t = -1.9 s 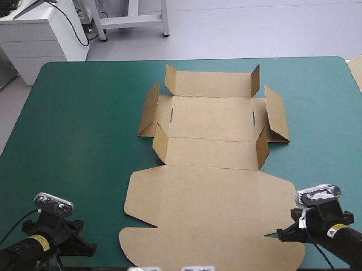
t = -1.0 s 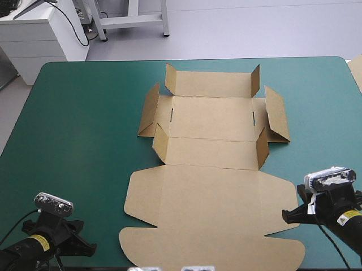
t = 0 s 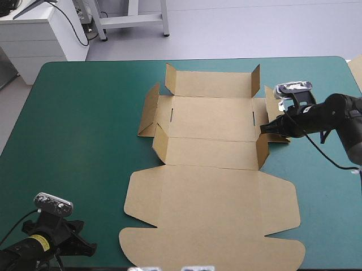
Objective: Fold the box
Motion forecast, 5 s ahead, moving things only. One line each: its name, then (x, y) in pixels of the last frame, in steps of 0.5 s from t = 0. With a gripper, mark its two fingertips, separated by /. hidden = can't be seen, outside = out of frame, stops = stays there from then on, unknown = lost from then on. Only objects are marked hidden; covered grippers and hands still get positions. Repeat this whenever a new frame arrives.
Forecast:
brown cardboard box: (213, 171) (213, 171) (213, 171) (213, 171) (213, 171) (216, 174) (220, 173) (214, 174) (196, 179) (179, 182) (178, 181)
right gripper: (275, 125)/(278, 122) (256, 135)/(270, 127) (255, 138)/(270, 129) (253, 143)/(270, 134) (252, 152)/(267, 144) (256, 146)/(261, 143) (250, 130)/(253, 128) (231, 121)/(233, 118) (200, 123)/(202, 120) (178, 125)/(179, 121) (177, 125)/(178, 121)

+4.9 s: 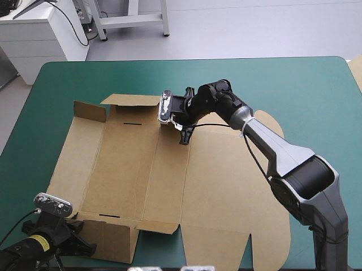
left gripper: (77, 225)/(81, 226) (77, 225)/(81, 226) (77, 225)/(81, 226) (77, 225)/(81, 226) (77, 225)/(81, 226) (76, 221)/(80, 222) (67, 197)/(71, 198) (69, 172)/(72, 173) (79, 151)/(83, 153) (78, 141)/(82, 145) (49, 150)/(56, 155)
right gripper: (176, 124)/(178, 120) (177, 127)/(179, 121) (178, 131)/(180, 122) (179, 130)/(184, 119) (187, 122)/(193, 107) (201, 110)/(210, 96) (235, 102)/(247, 90) (266, 135)/(281, 124) (286, 172)/(304, 162) (287, 171)/(306, 161) (286, 167)/(305, 157)

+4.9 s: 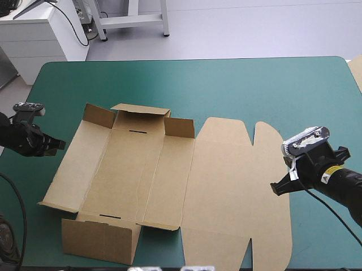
brown cardboard box: (179, 184) (179, 184) (179, 184) (179, 184) (179, 184) (180, 183) (177, 180) (173, 178) stops
left gripper: (48, 146)/(54, 154) (53, 158)/(60, 159) (58, 169)/(65, 165) (65, 177)/(73, 169) (78, 178)/(83, 172) (84, 177)/(86, 174) (84, 172)/(86, 170) (79, 170)/(82, 167) (71, 175)/(74, 172) stops

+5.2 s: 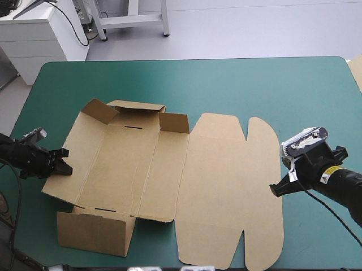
brown cardboard box: (172, 178) (175, 175) (177, 168) (181, 162) (192, 164) (200, 170) (202, 175) (199, 179) (196, 182) (197, 180) (194, 182)
left gripper: (70, 174)/(72, 172) (72, 174)/(75, 172) (76, 166)/(78, 163) (89, 134)/(92, 134) (119, 108)/(122, 111) (149, 103)/(151, 107) (166, 104)/(167, 109) (170, 110)/(170, 115) (168, 115)/(168, 120) (167, 115)/(168, 120) (166, 121)/(167, 126)
right gripper: (285, 168)/(304, 157) (285, 168)/(304, 157) (285, 167)/(304, 157) (285, 163)/(305, 152) (287, 157)/(306, 147) (297, 150)/(317, 140) (317, 139)/(338, 132) (326, 134)/(348, 128) (323, 133)/(345, 127) (297, 116)/(316, 110) (277, 97)/(294, 90)

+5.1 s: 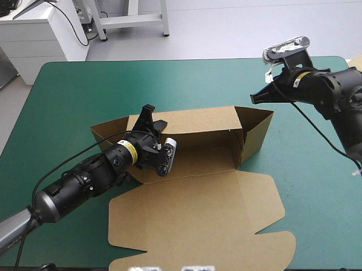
right gripper: (273, 92)/(288, 85) (255, 103)/(271, 94) (249, 111)/(265, 104) (247, 122)/(259, 117) (245, 134)/(252, 129) (243, 144)/(246, 141) (240, 148)/(242, 145) (237, 151)/(240, 147) (228, 154)/(236, 147) (226, 149)/(235, 142) (229, 141)/(235, 137)

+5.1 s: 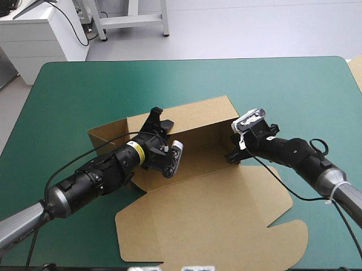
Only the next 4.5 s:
brown cardboard box: (197, 185) (203, 187) (204, 187) (205, 187) (206, 186) (208, 185) (211, 183) (215, 182) (209, 175) (206, 176)
left gripper: (172, 122)/(173, 127) (194, 130)/(189, 149) (188, 120)/(185, 141) (177, 108)/(177, 128) (112, 97)/(115, 113) (46, 87)/(52, 98) (51, 89)/(58, 100) (57, 92)/(63, 103) stops
right gripper: (231, 139)/(235, 136) (230, 136)/(235, 133) (230, 135)/(235, 132) (231, 135)/(235, 132) (232, 134)/(237, 131) (235, 132)/(239, 129) (239, 129)/(243, 127) (243, 127)/(248, 124) (232, 121)/(240, 117) (229, 119)/(241, 114)

